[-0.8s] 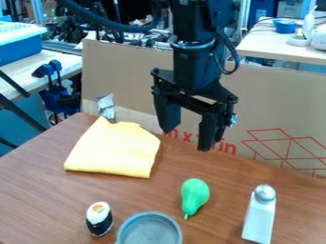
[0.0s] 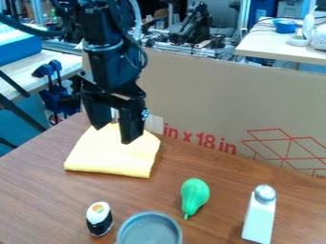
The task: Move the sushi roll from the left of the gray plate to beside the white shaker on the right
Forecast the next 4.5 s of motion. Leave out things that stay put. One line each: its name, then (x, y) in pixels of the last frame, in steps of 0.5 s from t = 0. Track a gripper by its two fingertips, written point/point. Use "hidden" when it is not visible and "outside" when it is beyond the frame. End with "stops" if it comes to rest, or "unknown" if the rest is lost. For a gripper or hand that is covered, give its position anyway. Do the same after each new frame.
black and white sushi roll: (99, 219) (99, 219) (99, 219) (98, 220) (101, 210) (123, 180) (203, 132) (276, 214) hidden hidden
black robot gripper: (101, 127)/(127, 142) (92, 165)/(112, 182) (83, 197)/(100, 218) (84, 212)/(101, 231) (89, 212)/(107, 227) (114, 185)/(132, 195) (192, 140)/(214, 149) (258, 221)/(287, 228) outside outside

